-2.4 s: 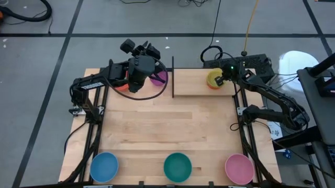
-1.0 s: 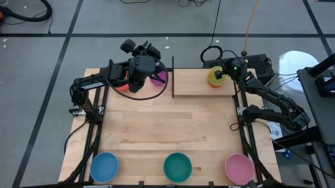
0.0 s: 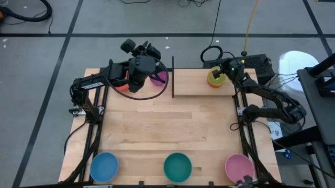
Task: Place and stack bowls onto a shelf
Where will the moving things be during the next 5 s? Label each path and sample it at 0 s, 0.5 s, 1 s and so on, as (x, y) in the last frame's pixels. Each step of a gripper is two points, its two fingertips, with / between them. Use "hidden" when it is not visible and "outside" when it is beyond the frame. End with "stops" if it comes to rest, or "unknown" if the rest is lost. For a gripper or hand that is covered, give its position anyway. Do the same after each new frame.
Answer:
robot's left gripper: (147, 41)/(150, 43) (147, 41)/(149, 43) (151, 53)/(153, 56) (144, 59)/(146, 60) (148, 67)/(151, 67) (147, 75)/(149, 75) (149, 77)/(151, 77) (149, 77)/(151, 77) (151, 82)/(153, 82) (153, 76)/(155, 76) (143, 78)/(145, 78)
robot's right gripper: (221, 61)/(221, 61) (219, 57)/(219, 57) (226, 64)/(226, 64) (235, 74)/(235, 74) (242, 75)/(242, 75) (242, 75)/(242, 75) (242, 74)/(242, 74) (242, 74)/(242, 74) (246, 74)/(246, 74) stops

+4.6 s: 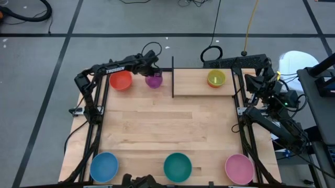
purple bowl: (154, 80) (154, 80) (154, 80) (155, 81) (152, 72) (149, 61) (159, 57) (183, 62) (201, 64) (205, 57) (203, 51)
robot's left gripper: (150, 73)/(152, 74) (143, 80)/(145, 80) (145, 79)/(147, 80) (147, 81)/(148, 81) (147, 75)/(147, 75) (134, 55)/(134, 55) (150, 50)/(150, 50) (177, 56)/(177, 56) (197, 55)/(197, 55) (198, 48)/(198, 48) (196, 43)/(196, 43)
robot's right gripper: (246, 74)/(246, 74) (245, 74)/(245, 74) (245, 74)/(245, 74) (245, 74)/(245, 74) (245, 74)/(245, 74) (245, 73)/(245, 73) (251, 76)/(251, 76) (247, 77)/(247, 77) (232, 71)/(232, 70) (219, 65)/(221, 61) (216, 56)/(219, 53)

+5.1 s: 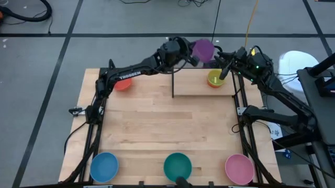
purple bowl: (203, 51) (201, 45) (204, 49) (207, 52) (211, 56) (216, 64) (217, 69) (216, 73) (215, 76) (216, 78) (219, 78)
robot's left gripper: (195, 42)/(195, 42) (194, 39)/(194, 39) (197, 45)/(197, 45) (198, 47)/(200, 49) (197, 47)/(201, 51) (187, 37)/(191, 42) (174, 32)/(178, 37) (171, 34)/(176, 38) (171, 34)/(176, 39) (171, 34)/(175, 39) (169, 32)/(174, 37)
robot's right gripper: (216, 56)/(218, 52) (209, 52)/(212, 49) (214, 46)/(217, 44) (216, 45)/(216, 45) (217, 47)/(217, 47) (224, 58)/(224, 58) (225, 66)/(225, 66) (223, 72)/(223, 72) (222, 73)/(222, 73) (219, 71)/(223, 70) (204, 73)/(206, 71)

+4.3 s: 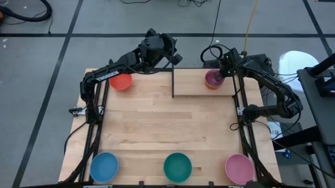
purple bowl: (215, 78) (217, 78) (220, 77) (226, 77) (241, 78) stops
yellow bowl: (214, 79) (217, 79) (220, 79) (225, 79) (239, 79) stops
orange bowl: (214, 81) (216, 81) (219, 81) (224, 80) (237, 80) stops
robot's left gripper: (171, 34)/(176, 39) (170, 33)/(175, 37) (169, 32)/(174, 37) (169, 32)/(174, 37) (169, 32)/(174, 37) (169, 32)/(174, 37) (169, 32)/(174, 37) (169, 35)/(173, 40) (168, 37)/(172, 42) (175, 43)/(179, 48) (187, 51)/(189, 57)
robot's right gripper: (221, 72)/(223, 71) (207, 69)/(210, 67) (201, 77)/(203, 75) (207, 81)/(209, 79) (208, 77)/(210, 75) (215, 69)/(218, 67) (224, 65)/(228, 63) (237, 67)/(241, 66) (242, 70)/(246, 69) (242, 71)/(246, 70) (241, 76)/(244, 74)

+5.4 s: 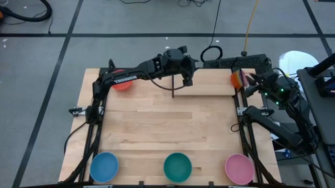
robot's left gripper: (199, 61)/(199, 67) (200, 61)/(201, 67) (199, 62)/(200, 68) (199, 62)/(200, 68) (197, 63)/(198, 69) (195, 61)/(196, 67) (198, 67)/(198, 73) (205, 70)/(205, 76) stops
robot's right gripper: (245, 75)/(249, 73) (259, 74)/(263, 75) (258, 73)/(262, 74) (251, 75)/(255, 76) (231, 73)/(234, 72) (227, 74)/(231, 73) (228, 73)/(231, 72) (232, 68)/(236, 67) (245, 73)/(249, 74) (247, 82)/(251, 83) (245, 79)/(249, 80)

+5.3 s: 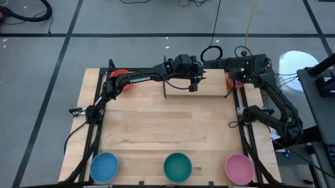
purple bowl: (236, 78) (236, 78) (237, 78) (238, 78) (238, 78) (238, 79) (238, 80) (236, 79) (241, 75) (238, 72) (234, 69)
yellow bowl: (234, 80) (235, 79) (236, 79) (236, 79) (236, 79) (237, 80) (237, 81) (235, 80) (240, 75) (236, 72) (232, 69)
orange bowl: (233, 81) (234, 81) (234, 81) (234, 81) (234, 81) (235, 81) (235, 82) (234, 81) (239, 76) (235, 72) (230, 69)
robot's left gripper: (206, 72)/(206, 78) (206, 72)/(206, 78) (206, 72)/(206, 78) (206, 72)/(206, 78) (206, 72)/(206, 78) (206, 72)/(206, 78) (206, 72)/(206, 78) (206, 72)/(206, 78) (206, 72)/(206, 78) (206, 69)/(206, 75) (203, 60)/(204, 66)
robot's right gripper: (237, 77)/(240, 78) (237, 78)/(240, 79) (243, 75)/(246, 76) (247, 79)/(251, 81) (247, 80)/(250, 81) (243, 82)/(246, 84) (239, 86)/(242, 87) (240, 84)/(240, 85) (249, 76)/(249, 76) (252, 60)/(252, 60) (239, 58)/(239, 58)

